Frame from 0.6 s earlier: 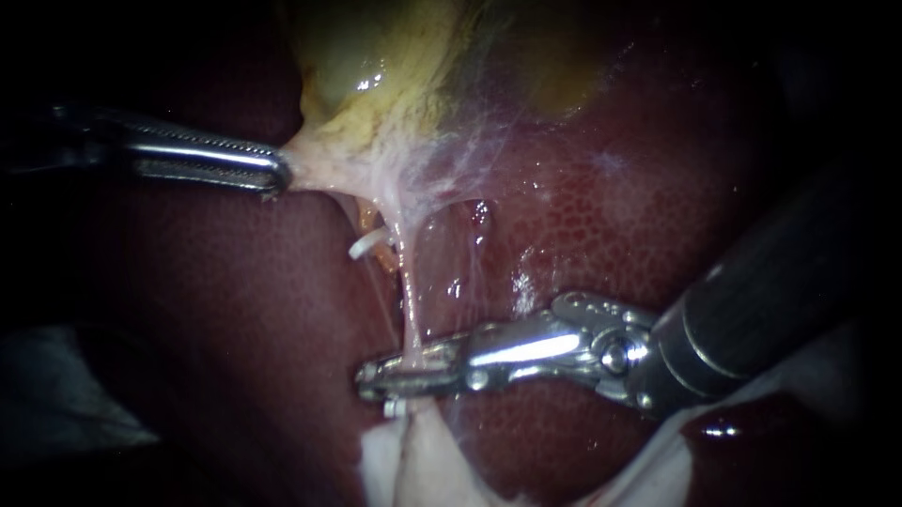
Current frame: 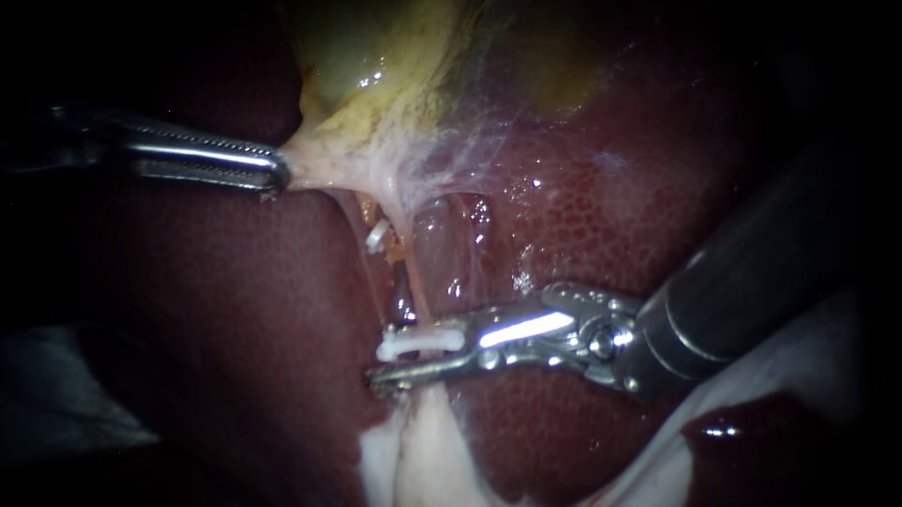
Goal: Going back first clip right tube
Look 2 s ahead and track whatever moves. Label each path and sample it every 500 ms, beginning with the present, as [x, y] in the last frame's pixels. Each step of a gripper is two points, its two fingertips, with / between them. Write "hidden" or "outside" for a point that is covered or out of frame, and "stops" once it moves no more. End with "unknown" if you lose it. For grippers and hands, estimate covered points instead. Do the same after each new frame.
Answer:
white surgical clip: [420, 342] [420, 346] [414, 348] [414, 348] [431, 358]
yellow-green gallbladder: [430, 80] [429, 81] [427, 82] [428, 82] [447, 92]
left gripper: [286, 162]/[282, 184] [284, 162]/[280, 184] [280, 162]/[276, 184] [283, 162]/[279, 184] [323, 182]/[317, 203]
right gripper: [386, 332]/[369, 380] [423, 310]/[400, 365] [507, 259]/[492, 341] [560, 231]/[551, 315] [558, 242]/[554, 330]

